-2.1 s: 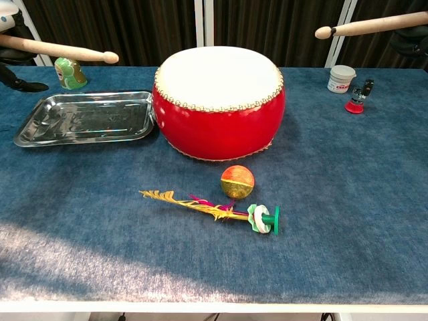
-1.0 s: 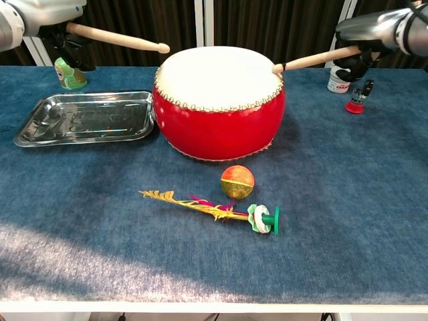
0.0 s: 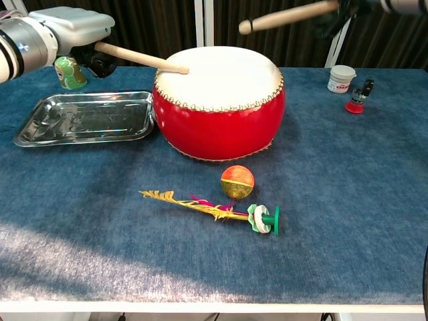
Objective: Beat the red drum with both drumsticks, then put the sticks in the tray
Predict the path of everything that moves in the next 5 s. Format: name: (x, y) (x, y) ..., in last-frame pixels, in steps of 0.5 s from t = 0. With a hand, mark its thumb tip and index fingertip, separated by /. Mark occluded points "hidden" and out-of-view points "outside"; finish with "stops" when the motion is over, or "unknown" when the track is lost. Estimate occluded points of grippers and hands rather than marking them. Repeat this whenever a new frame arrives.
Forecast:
plain wooden drumstick: (132, 56) (131, 26) (124, 21) (76, 30) (47, 80) (51, 112) (47, 128) (48, 128) (47, 129) (48, 126) (47, 131)
wooden drumstick with black band: (304, 12) (293, 50) (284, 0) (288, 48) hidden hidden (346, 4) (325, 23) (259, 42) (221, 33) (211, 36)
left robot hand: (107, 74)/(116, 62) (98, 51)/(110, 36) (91, 45)/(105, 29) (45, 55)/(58, 42) (25, 100)/(32, 83) (36, 116)/(38, 81) (25, 99)/(36, 44) (45, 73)/(60, 14) (97, 54)/(86, 5) (132, 59)/(131, 9) (165, 43)/(171, 8)
right robot hand: (323, 37)/(318, 24) (310, 72)/(302, 60) (311, 22)/(303, 11) (304, 68)/(297, 58) outside outside (341, 27)/(348, 17) (318, 46)/(323, 36) (256, 64)/(261, 52) (221, 58)/(227, 46) (210, 60)/(217, 49)

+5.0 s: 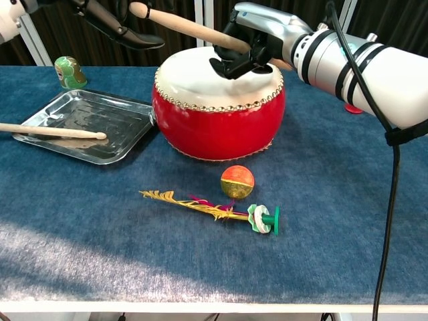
wooden drumstick with black band: (211, 36) (201, 34) (196, 34) (199, 30) (188, 29) (129, 38) (62, 48) (48, 64) (62, 85) (84, 115) (100, 124)
left robot hand: (165, 43)/(171, 8) (177, 38)/(185, 12) (185, 34)/(186, 17) (185, 28)/(182, 13) (173, 11)/(162, 9) outside outside outside (43, 59)/(39, 80) (44, 86)/(44, 78) (27, 86)/(17, 48)
right robot hand: (210, 60)/(217, 49) (201, 59)/(207, 47) (197, 60)/(203, 47) (200, 65)/(210, 46) (215, 62)/(226, 23) (264, 29)/(273, 3) outside outside (369, 3)/(381, 0) (379, 3)/(392, 0) (394, 16)/(410, 0)

